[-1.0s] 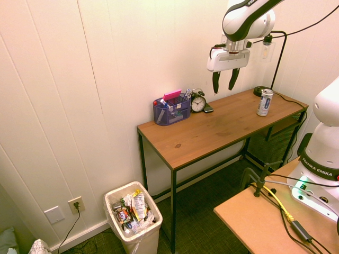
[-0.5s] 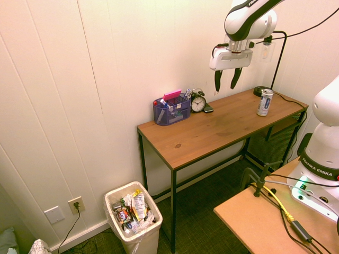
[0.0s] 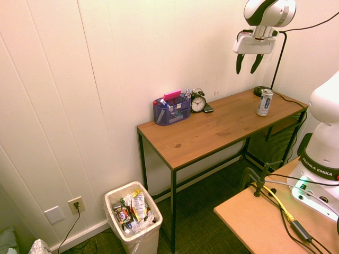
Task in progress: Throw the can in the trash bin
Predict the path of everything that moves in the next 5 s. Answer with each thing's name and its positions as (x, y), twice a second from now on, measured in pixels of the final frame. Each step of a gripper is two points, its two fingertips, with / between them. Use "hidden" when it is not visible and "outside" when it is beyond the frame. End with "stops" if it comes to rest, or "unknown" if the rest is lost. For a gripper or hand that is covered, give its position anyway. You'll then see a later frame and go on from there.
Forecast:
silver and blue can: (265, 103) (265, 103) (265, 103) (265, 103) (266, 104) (266, 104) (266, 104) (254, 104) (236, 103) (218, 104) (185, 126)
robot gripper: (238, 74)/(252, 74) (250, 73)/(263, 73) (255, 83)/(267, 82) (259, 91)/(271, 90) (262, 97)/(274, 96) (264, 99)/(275, 97) (265, 101)/(274, 99) (253, 100)/(262, 98) (236, 99)/(245, 96) (218, 99)/(228, 95) (184, 124)/(194, 119)

